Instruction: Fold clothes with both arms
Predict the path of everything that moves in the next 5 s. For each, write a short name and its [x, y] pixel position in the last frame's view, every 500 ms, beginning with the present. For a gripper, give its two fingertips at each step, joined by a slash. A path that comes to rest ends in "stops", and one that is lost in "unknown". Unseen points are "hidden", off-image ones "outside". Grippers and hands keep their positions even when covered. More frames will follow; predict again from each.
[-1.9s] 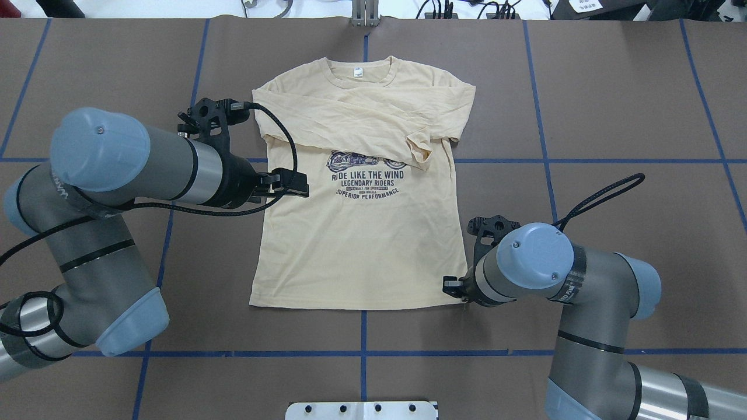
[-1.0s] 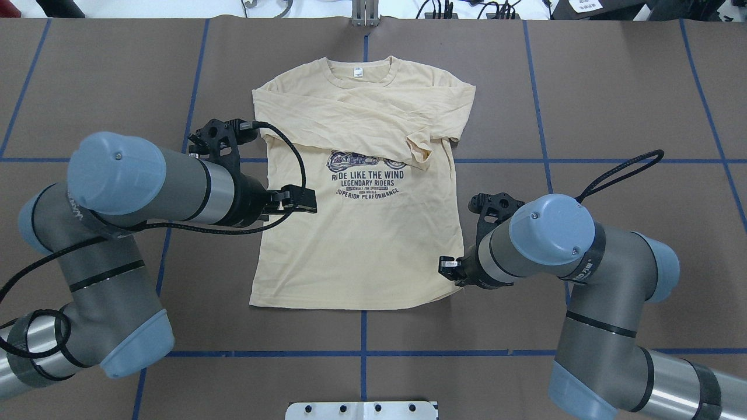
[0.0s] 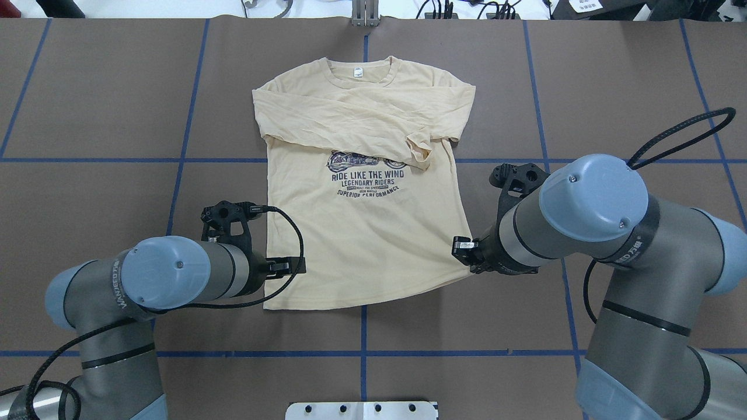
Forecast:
robot's left gripper: [253, 272]/[297, 267] [251, 291]/[291, 288] [259, 305]/[293, 303] [262, 306]/[293, 304] [262, 303]/[292, 302] [261, 301]/[291, 299] [260, 300]/[288, 299] [259, 301]/[285, 300] [261, 302]/[283, 301] [272, 304]/[274, 304] [271, 304]/[272, 304]

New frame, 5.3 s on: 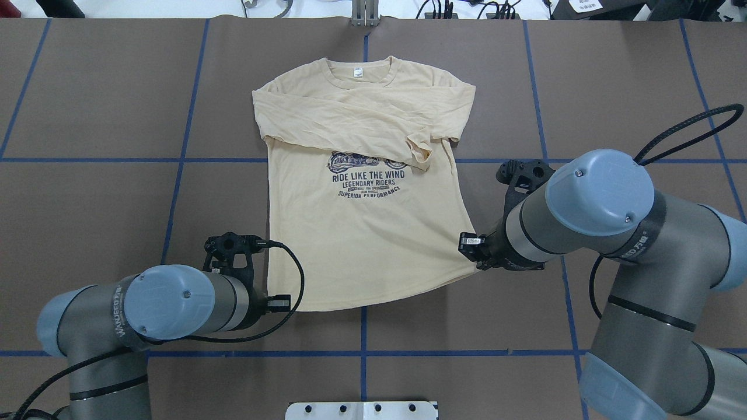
cream printed long-sleeve shirt: [363, 186] [360, 204] [361, 228] [363, 236] [363, 208] [363, 180] [362, 167] [362, 161] stops
robot's left gripper: [268, 307]/[269, 307] [232, 317]/[233, 317] [224, 341]/[225, 341] [235, 349]/[236, 350] [234, 277]/[235, 277] [222, 177]/[223, 177] [229, 134]/[230, 134] [220, 109]/[221, 109] [245, 107]/[246, 107] [253, 108]/[254, 108] [267, 112]/[268, 111]
robot's right gripper: [481, 267]/[482, 268] [487, 300]/[488, 300] [495, 348]/[495, 348] [492, 353]/[492, 353] [499, 286]/[499, 286] [497, 203]/[498, 203] [511, 149]/[511, 149] [498, 127]/[498, 127] [497, 125]/[497, 126] [481, 118]/[481, 118] [468, 110]/[469, 110]

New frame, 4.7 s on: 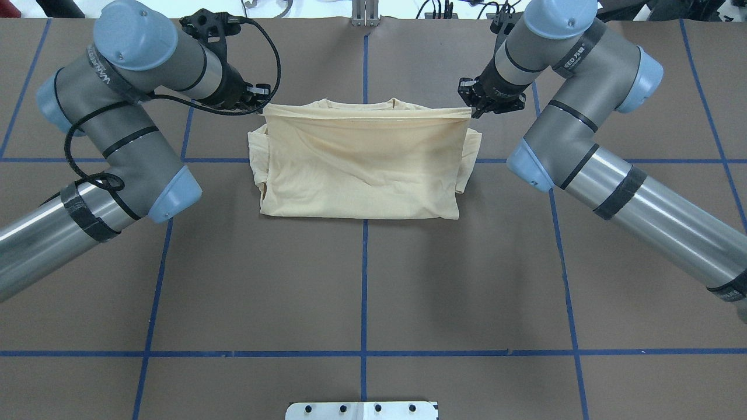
robot's left gripper: [259, 109]/[260, 109] [273, 113]/[273, 113] [272, 118]/[273, 118] [273, 119]/[274, 119] [269, 111]/[285, 111] [233, 95]/[273, 92] [215, 98]/[256, 95] stops
robot's right gripper: [475, 114]/[475, 114] [465, 107]/[465, 107] [461, 108]/[462, 108] [458, 114]/[459, 114] [451, 106]/[470, 110] [449, 105]/[488, 113] [447, 164]/[487, 174] [432, 212]/[472, 222] [431, 214]/[471, 224] [431, 212]/[468, 221] [443, 215]/[452, 217]

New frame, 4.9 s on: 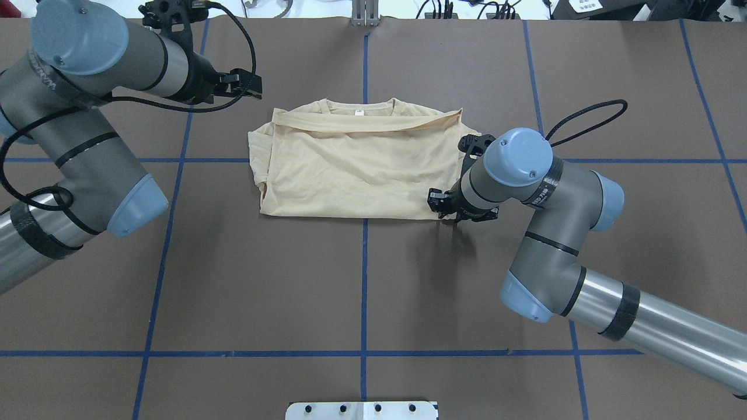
cream printed long-sleeve shirt: [363, 160] [363, 160] [360, 167] [353, 206] [353, 241] [354, 262] stops
robot's left gripper: [214, 98]/[258, 95] [215, 100]/[259, 97] [215, 100]/[259, 96] [213, 100]/[257, 97] [211, 103]/[255, 100] [212, 107]/[256, 104] [234, 158]/[275, 156] [239, 199]/[277, 196] [246, 198]/[284, 195] [247, 189]/[284, 187] [260, 177]/[296, 183]
robot's right gripper: [438, 214]/[458, 218] [446, 215]/[448, 215] [428, 232]/[429, 233] [395, 296]/[397, 296] [350, 359]/[352, 359] [327, 358]/[338, 363] [343, 252]/[384, 273] [368, 196]/[409, 220] [374, 183]/[415, 207] [376, 177]/[417, 202] [378, 174]/[420, 198]

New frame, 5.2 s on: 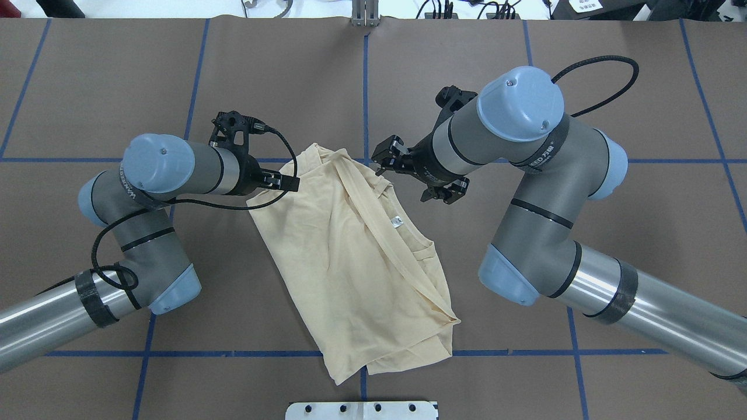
cream printed long-sleeve shirt: [354, 262] [354, 262] [354, 262] [354, 262] [354, 262] [351, 257] [347, 242] [344, 219] [341, 210] stops
robot's left gripper: [261, 175]/[296, 184] [260, 177]/[294, 187] [262, 184]/[293, 193] [267, 188]/[292, 195] [280, 192]/[281, 193] [278, 183]/[280, 184] [295, 154]/[296, 154] [311, 124]/[313, 125] [311, 115]/[313, 115] [287, 92]/[319, 98] [247, 93]/[285, 100]
robot's right gripper: [380, 173]/[421, 196] [381, 171]/[422, 195] [382, 171]/[423, 195] [382, 171]/[423, 194] [382, 171]/[423, 194] [383, 170]/[424, 194] [389, 166]/[430, 190] [399, 164]/[439, 189] [402, 165]/[441, 189] [401, 163]/[441, 187] [391, 181]/[434, 193]

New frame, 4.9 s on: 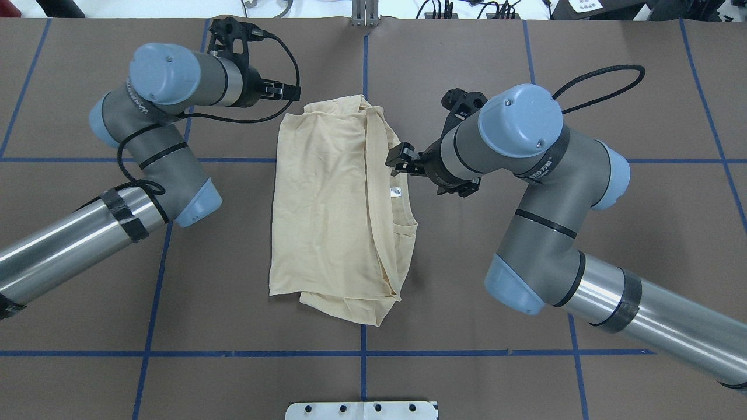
cream printed long-sleeve shirt: [341, 210] [341, 210] [341, 210] [341, 210] [341, 210] [344, 210] [344, 210] [345, 209] [345, 209] [345, 209] [356, 206]
robot's left gripper: [258, 89]/[296, 95] [215, 111]/[252, 119] [199, 122]/[236, 131] [199, 125]/[236, 134] [201, 126]/[237, 135] [203, 128]/[240, 136] [204, 128]/[240, 137] [203, 129]/[240, 137] [202, 130]/[239, 139] [208, 128]/[244, 137] [209, 128]/[245, 136]
robot's right gripper: [394, 172]/[437, 189] [385, 212]/[430, 212] [374, 246]/[417, 236] [374, 251]/[415, 239] [385, 251]/[425, 239] [410, 243]/[451, 229] [425, 239]/[466, 225] [402, 205]/[443, 192] [383, 173]/[422, 162] [391, 168]/[429, 155] [415, 169]/[452, 155]

